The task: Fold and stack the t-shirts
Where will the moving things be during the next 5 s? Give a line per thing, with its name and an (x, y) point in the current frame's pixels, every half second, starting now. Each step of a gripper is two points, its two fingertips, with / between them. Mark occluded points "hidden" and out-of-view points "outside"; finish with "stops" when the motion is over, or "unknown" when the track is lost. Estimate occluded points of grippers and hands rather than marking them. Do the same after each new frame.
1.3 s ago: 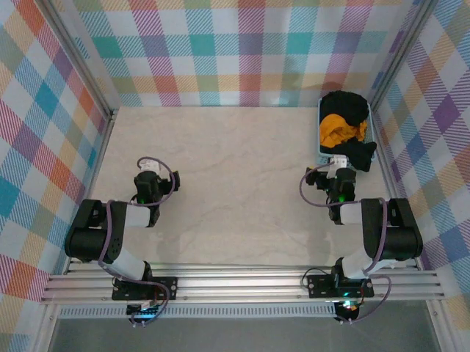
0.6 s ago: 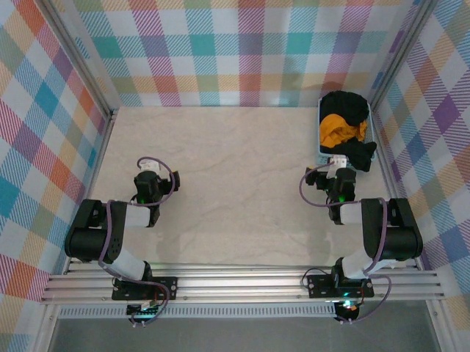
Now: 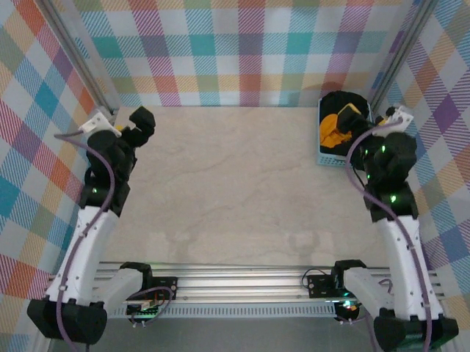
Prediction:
orange t-shirt: (342, 131) (341, 131) (341, 131) (340, 131) (312, 84) (235, 172) (223, 174) (212, 177) (219, 188) (240, 204) (247, 208)
black t-shirt: (347, 130) (347, 130) (347, 130) (347, 130) (339, 131) (330, 135) stops
robot's left gripper: (119, 125)/(142, 109) (210, 147)/(231, 143) (208, 147)/(229, 145) (208, 141)/(229, 141) (195, 145)/(219, 142) (161, 151)/(188, 143) (175, 178)/(198, 172) (141, 182)/(164, 172) (116, 187)/(137, 173) (124, 188)/(144, 176) (179, 193)/(195, 187)
robot's right gripper: (354, 104)/(381, 116) (339, 125)/(353, 136) (331, 120)/(342, 131) (338, 124)/(338, 124) (318, 26)/(318, 26) (257, 125)/(257, 125) (216, 194)/(217, 194) (183, 166)/(183, 166) (164, 77)/(164, 77) (269, 165)/(271, 166) (284, 211)/(300, 214)

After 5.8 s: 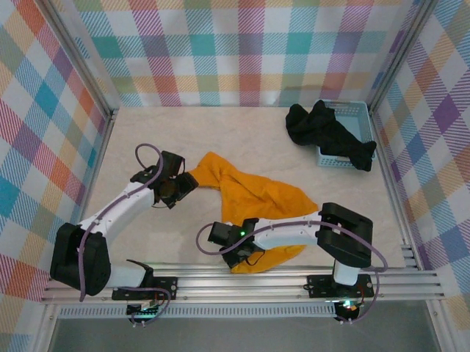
orange t-shirt: (253, 211) (254, 206) (250, 175) (203, 142) (214, 163) (226, 178) (234, 182) (223, 182) (195, 183) (189, 183) (189, 183)
robot's left gripper: (175, 194)/(190, 183) (185, 187)/(187, 185) (167, 127)/(167, 127) (106, 79)/(106, 79) (107, 20)/(107, 20) (169, 105)/(183, 97) (173, 199)/(187, 191) (192, 173)/(203, 166) (132, 176)/(140, 166) (156, 151)/(168, 142) (170, 155)/(181, 146)
robot's right gripper: (232, 252)/(233, 252) (254, 215)/(254, 215) (276, 155)/(276, 155) (287, 125)/(287, 125) (290, 82)/(290, 82) (277, 116)/(292, 122) (297, 203)/(310, 209) (292, 192)/(304, 197) (286, 174)/(298, 179) (266, 149)/(274, 153) (267, 142)/(273, 146)

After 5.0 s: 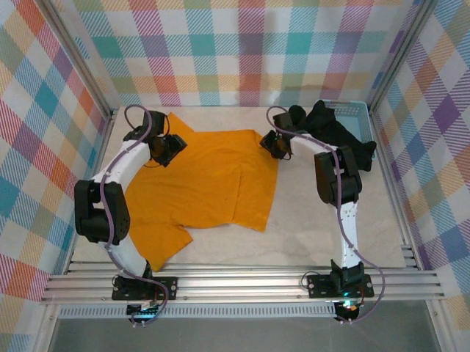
orange t-shirt: (189, 183) (189, 183) (194, 181) (198, 178) (201, 176) (198, 178) (198, 179) (198, 179) (200, 176) (205, 172) (207, 168)
robot's left gripper: (170, 155)/(181, 146) (170, 161)/(181, 153) (170, 162)/(181, 154) (172, 165)/(183, 156) (216, 192)/(227, 186) (201, 196)/(211, 190) (197, 196)/(207, 191) (195, 183)/(208, 177) (154, 171)/(165, 162) (161, 169)/(171, 160) (162, 158)/(174, 150)
robot's right gripper: (267, 141)/(273, 146) (268, 139)/(270, 141) (278, 125)/(278, 125) (280, 104)/(283, 113) (264, 118)/(269, 129) (263, 120)/(269, 132) (266, 109)/(270, 119) (277, 114)/(282, 122) (258, 149)/(266, 155) (273, 153)/(280, 161) (277, 144)/(286, 152)

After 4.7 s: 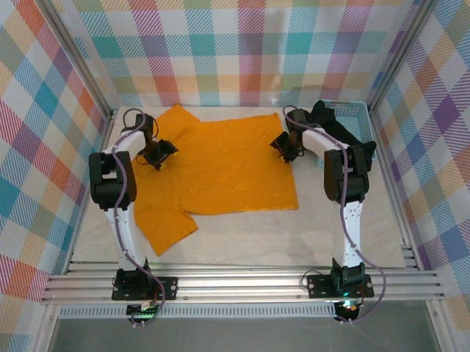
orange t-shirt: (207, 170) (208, 166) (208, 166) (208, 166) (208, 166) (208, 166) (210, 168) (213, 172) (216, 175) (217, 173) (216, 168)
robot's left gripper: (164, 163)/(174, 154) (153, 169)/(165, 160) (150, 243)/(160, 234) (159, 242)/(160, 240) (159, 228)/(159, 227) (158, 224)/(158, 224) (156, 223)/(157, 222) (147, 219)/(147, 219) (146, 217)/(146, 217) (156, 181)/(156, 181) (157, 162)/(157, 162)
robot's right gripper: (277, 147)/(284, 154) (280, 152)/(290, 160) (288, 191)/(299, 198) (296, 199)/(307, 207) (299, 204)/(305, 208) (298, 196)/(303, 200) (296, 196)/(299, 198) (299, 198)/(299, 198) (304, 220)/(304, 220) (301, 198)/(301, 198) (300, 184)/(300, 185)

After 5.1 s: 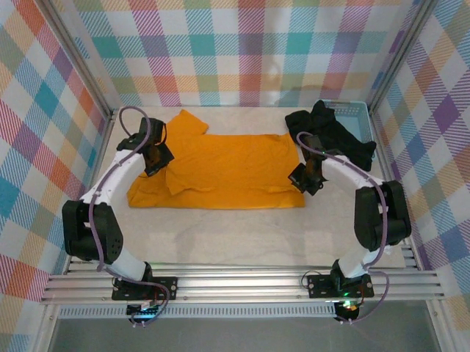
robot's left gripper: (158, 159)/(158, 159) (160, 158)/(160, 158) (155, 157)/(155, 157) (156, 152)/(156, 151) (150, 158)/(164, 150) (168, 187)/(177, 178) (177, 178)/(178, 176) (187, 161)/(187, 161) (192, 157)/(192, 157) (169, 168)/(188, 161) (139, 206)/(148, 190)
robot's right gripper: (300, 185)/(300, 185) (299, 182)/(299, 182) (304, 181)/(304, 181) (304, 180)/(304, 180) (299, 164)/(309, 172) (280, 173)/(293, 182) (278, 173)/(290, 181) (280, 172)/(292, 180) (280, 174)/(292, 181) (290, 178)/(302, 186) (300, 189)/(309, 200)

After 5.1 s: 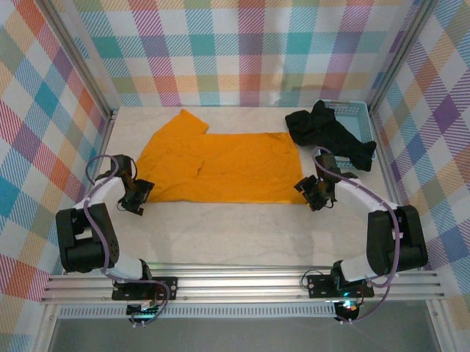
orange t-shirt: (217, 164) (217, 164) (215, 178) (214, 191) (212, 201) (211, 203) stops
robot's left gripper: (140, 206)/(148, 191) (139, 194)/(141, 192) (128, 186)/(128, 186) (121, 217)/(121, 217) (115, 235)/(118, 229) (126, 192)/(139, 179) (159, 141)/(172, 135) (167, 147)/(178, 143) (171, 145)/(173, 144) (174, 141)/(174, 141) (177, 134)/(177, 133)
robot's right gripper: (301, 189)/(310, 199) (302, 196)/(307, 203) (306, 192)/(306, 192) (306, 219)/(306, 219) (310, 235)/(314, 240) (295, 192)/(306, 200) (285, 157)/(296, 163) (287, 162)/(298, 166) (289, 160)/(299, 165) (292, 161)/(299, 165) (298, 163)/(298, 163)

